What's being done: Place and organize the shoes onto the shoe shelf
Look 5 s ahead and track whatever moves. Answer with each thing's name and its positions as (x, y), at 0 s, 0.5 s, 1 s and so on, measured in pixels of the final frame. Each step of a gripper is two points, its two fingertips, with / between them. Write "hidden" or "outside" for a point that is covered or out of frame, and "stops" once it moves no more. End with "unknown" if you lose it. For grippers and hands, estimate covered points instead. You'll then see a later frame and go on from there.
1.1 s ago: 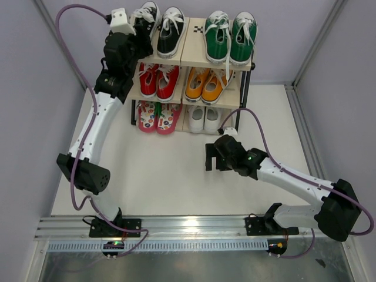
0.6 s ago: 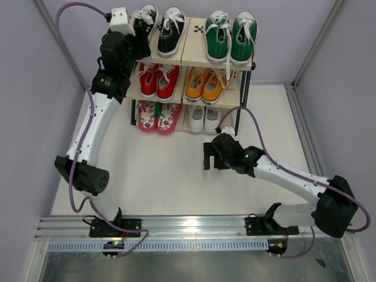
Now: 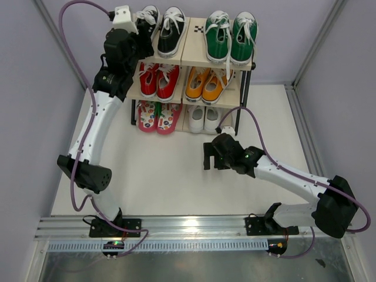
robot's left gripper: (137, 40)/(151, 38) (140, 40)/(154, 38) (139, 41)/(155, 37) (136, 36)/(157, 31) (138, 26)/(164, 25) (152, 37)/(176, 38) (151, 43)/(171, 43) (144, 46)/(170, 48) (116, 100)/(142, 101) (104, 151)/(127, 149) (96, 166)/(116, 162)
robot's right gripper: (205, 163)/(225, 162) (207, 165)/(227, 163) (209, 166)/(229, 164) (209, 163)/(229, 161) (209, 163)/(229, 161) (209, 163)/(229, 161) (209, 163)/(229, 161) (210, 159)/(230, 157) (222, 140)/(243, 136) (244, 147)/(265, 142) (257, 159)/(274, 157)

